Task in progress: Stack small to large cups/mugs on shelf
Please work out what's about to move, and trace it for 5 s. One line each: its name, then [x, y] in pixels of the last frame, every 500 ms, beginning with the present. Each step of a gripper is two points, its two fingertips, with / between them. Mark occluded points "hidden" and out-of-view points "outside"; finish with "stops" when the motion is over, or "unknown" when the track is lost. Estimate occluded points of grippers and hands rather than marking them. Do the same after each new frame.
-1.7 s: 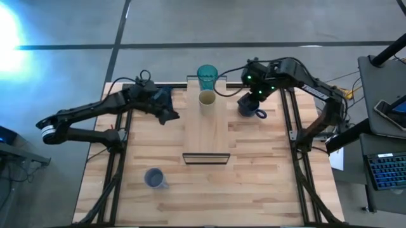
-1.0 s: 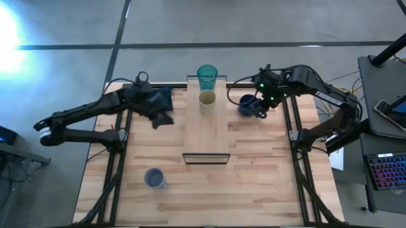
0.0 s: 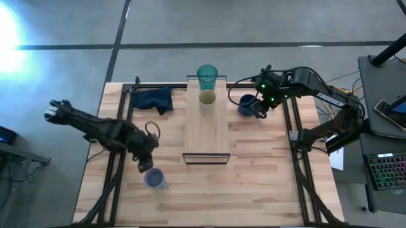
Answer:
light blue mug: [155, 179] [155, 179] [155, 179] [155, 179] [155, 179] [157, 170] [161, 143] [178, 124] [198, 119] [203, 120] [203, 120]
robot's left gripper: [151, 158]/[153, 163] [148, 166]/[151, 171] [143, 177]/[148, 180] [144, 180]/[149, 181] [144, 179]/[149, 180] [147, 174]/[147, 174] [149, 140]/[149, 140] [166, 117]/[166, 117] [189, 118]/[189, 118] [193, 119]/[193, 119] [193, 117]/[193, 117]
robot's right gripper: [256, 109]/[260, 107] [256, 110]/[260, 106] [257, 109]/[260, 105] [256, 108]/[260, 105] [256, 108]/[260, 105] [256, 108]/[260, 105] [256, 108]/[260, 105] [256, 108]/[260, 105] [257, 108]/[261, 105] [248, 112]/[251, 108] [230, 118]/[230, 118]

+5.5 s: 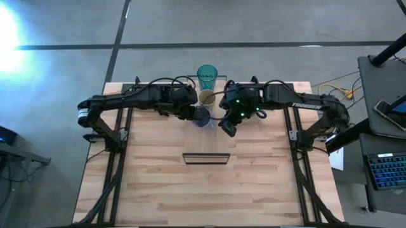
robot's left gripper: [195, 116]/[195, 116] [197, 116]/[197, 116] [196, 116]/[197, 116] [195, 116]/[198, 116] [194, 116]/[196, 117] [188, 115]/[190, 116] [185, 117]/[187, 119] [189, 118]/[191, 119] [192, 119]/[193, 121] stops
robot's right gripper: [219, 125]/[219, 125] [214, 126]/[214, 126] [215, 126]/[215, 126] [215, 126]/[215, 126] [220, 125]/[220, 125] [220, 131]/[220, 131] [212, 133]/[212, 133] [211, 135]/[211, 135] [216, 135]/[216, 135] stops

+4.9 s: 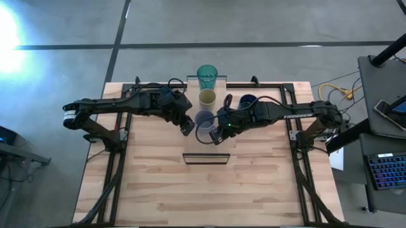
robot's left gripper: [193, 121]/[194, 123] [192, 122]/[194, 124] [194, 121]/[195, 123] [194, 122]/[195, 124] [194, 122]/[195, 124] [195, 122]/[196, 124] [194, 123]/[195, 125] [184, 122]/[186, 124] [175, 119]/[176, 121] [178, 111]/[180, 112] [190, 105]/[192, 106]
robot's right gripper: [217, 134]/[217, 134] [217, 131]/[217, 131] [217, 130]/[217, 130] [217, 128]/[217, 128] [218, 129]/[218, 129] [219, 129]/[219, 129] [223, 127]/[223, 127] [244, 123]/[244, 123] [254, 117]/[261, 115] [240, 104]/[245, 104] [223, 104]/[224, 104]

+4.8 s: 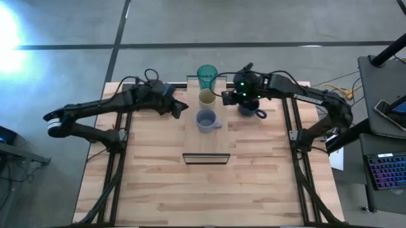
robot's left gripper: [187, 105]/[188, 106] [193, 107]/[194, 108] [196, 106]/[198, 107] [199, 107]/[201, 108] [200, 104]/[202, 105] [198, 105]/[200, 106] [189, 118]/[190, 119] [193, 121]/[194, 122] [196, 123]/[197, 124] stops
robot's right gripper: [226, 101]/[228, 101] [220, 107]/[220, 107] [215, 107]/[215, 107] [215, 107]/[215, 107] [213, 105]/[213, 105] [220, 111]/[220, 111] [224, 121]/[224, 121] [224, 132]/[224, 132] [217, 129]/[217, 129] stops

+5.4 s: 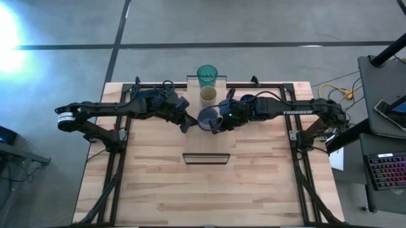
robot's left gripper: [198, 122]/[199, 123] [198, 121]/[199, 123] [198, 121]/[199, 122] [192, 118]/[193, 120] [187, 116]/[189, 118] [187, 117]/[188, 118] [187, 118]/[188, 119] stops
robot's right gripper: [214, 127]/[214, 127] [214, 126]/[214, 126] [214, 127]/[214, 127] [220, 125]/[220, 125] [231, 122]/[234, 121] [249, 122]/[252, 121] [257, 110]/[261, 111] [257, 102]/[262, 103] [256, 105]/[261, 106] stops

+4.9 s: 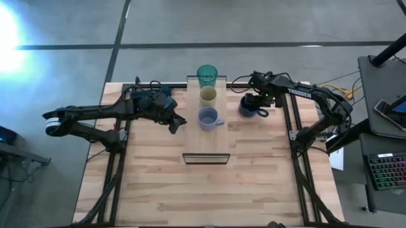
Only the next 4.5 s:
dark blue mug: [251, 107] [252, 108] [251, 106] [250, 111] [246, 123] [229, 134] [217, 139] [214, 140] stops
robot's right gripper: [258, 106]/[259, 106] [258, 107]/[259, 107] [258, 105]/[258, 105] [263, 105]/[263, 105] [257, 118]/[257, 118] [237, 127]/[238, 127] [225, 133]/[225, 132] [220, 134]/[221, 134] stops

